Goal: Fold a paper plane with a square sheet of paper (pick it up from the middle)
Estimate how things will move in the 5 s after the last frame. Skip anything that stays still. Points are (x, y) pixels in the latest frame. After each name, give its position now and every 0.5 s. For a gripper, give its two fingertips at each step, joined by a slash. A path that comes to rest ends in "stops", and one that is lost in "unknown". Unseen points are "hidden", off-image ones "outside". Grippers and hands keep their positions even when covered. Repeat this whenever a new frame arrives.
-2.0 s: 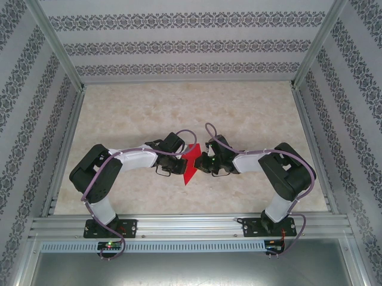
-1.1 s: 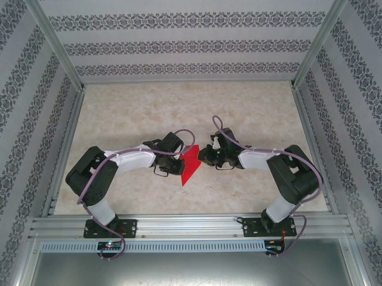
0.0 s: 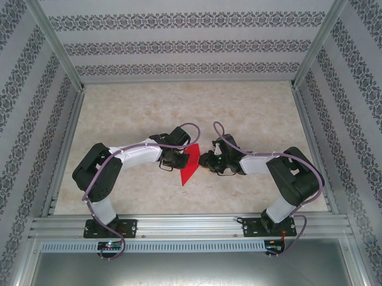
red folded paper: (190, 160) (190, 160) (189, 160) (193, 156) (196, 160) stops
robot's left gripper: (182, 165)/(183, 165) (181, 165)/(182, 165) (176, 164)/(178, 165) (176, 163)/(179, 164) (175, 165)/(181, 167) (185, 173)/(192, 177) (185, 172)/(193, 178) (183, 170)/(190, 175) (183, 171)/(189, 174) stops
robot's right gripper: (198, 163)/(202, 165) (192, 161)/(195, 163) (190, 164)/(190, 164) (192, 160)/(192, 160) (195, 162)/(196, 163) (196, 158)/(200, 161) (198, 158)/(201, 161) (197, 158)/(200, 161) stops

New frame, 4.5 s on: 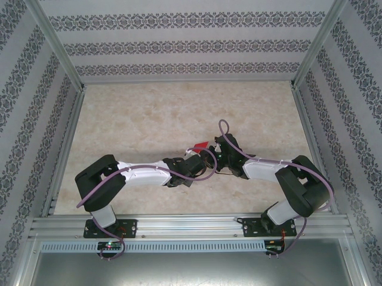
robot's left gripper: (182, 170)/(188, 174) (183, 171)/(187, 173) (184, 172)/(186, 172) (184, 175)/(185, 175) (187, 176)/(188, 176) (190, 176)/(192, 176) (189, 177)/(192, 177) (188, 174)/(193, 175) stops
robot's right gripper: (197, 157)/(198, 158) (197, 158)/(198, 159) (198, 158)/(200, 160) (207, 145)/(214, 151) (201, 160)/(205, 162) (191, 163)/(193, 164) (194, 160)/(196, 161) stops

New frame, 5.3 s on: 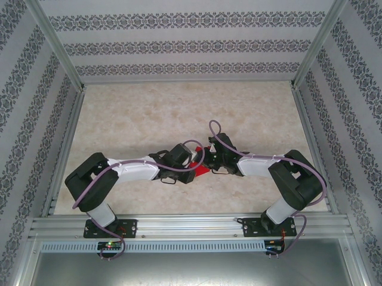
robot's right gripper: (194, 159)/(196, 160) (194, 159)/(196, 160) (194, 158)/(196, 159) (197, 157)/(199, 158) (196, 160)/(197, 161) (199, 159)/(200, 160) (204, 165)/(205, 166) (204, 166)/(205, 167) (202, 162)/(204, 163) (196, 157)/(197, 158) (195, 155)/(197, 156)

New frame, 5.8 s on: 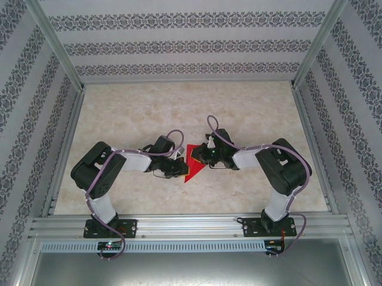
robot's right gripper: (191, 156)/(192, 157) (190, 157)/(191, 158) (189, 157)/(191, 158) (188, 154)/(190, 155) (182, 156)/(184, 157) (187, 158)/(189, 159) (190, 157)/(192, 158) (187, 155)/(189, 156) (186, 159)/(188, 160) stops

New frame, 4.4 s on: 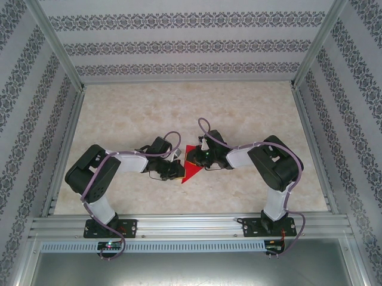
robot's left gripper: (185, 177)/(185, 177) (184, 178)/(185, 178) (183, 179)/(185, 178) (183, 178)/(184, 178) (183, 181)/(184, 181) (181, 185)/(183, 184) (176, 179)/(178, 179) (188, 175)/(190, 174) (187, 181)/(188, 180) (186, 183)/(187, 182) (177, 193)/(178, 192)

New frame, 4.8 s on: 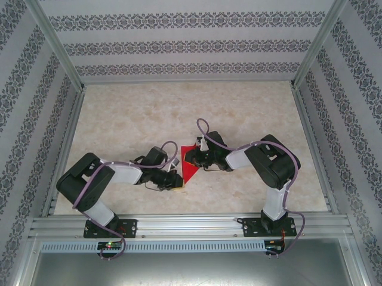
robot's left gripper: (183, 188)/(184, 187) (174, 179)/(176, 179) (180, 173)/(182, 173) (178, 173)/(179, 173) stops
robot's right gripper: (185, 160)/(186, 161) (184, 159)/(185, 160) (182, 160)/(183, 161) (181, 159)/(183, 161) (190, 161)/(190, 161) (182, 166)/(182, 166) (187, 161)/(187, 161) (198, 152)/(199, 152) (207, 146)/(208, 147) (193, 150)/(193, 151) (195, 151)/(196, 151)

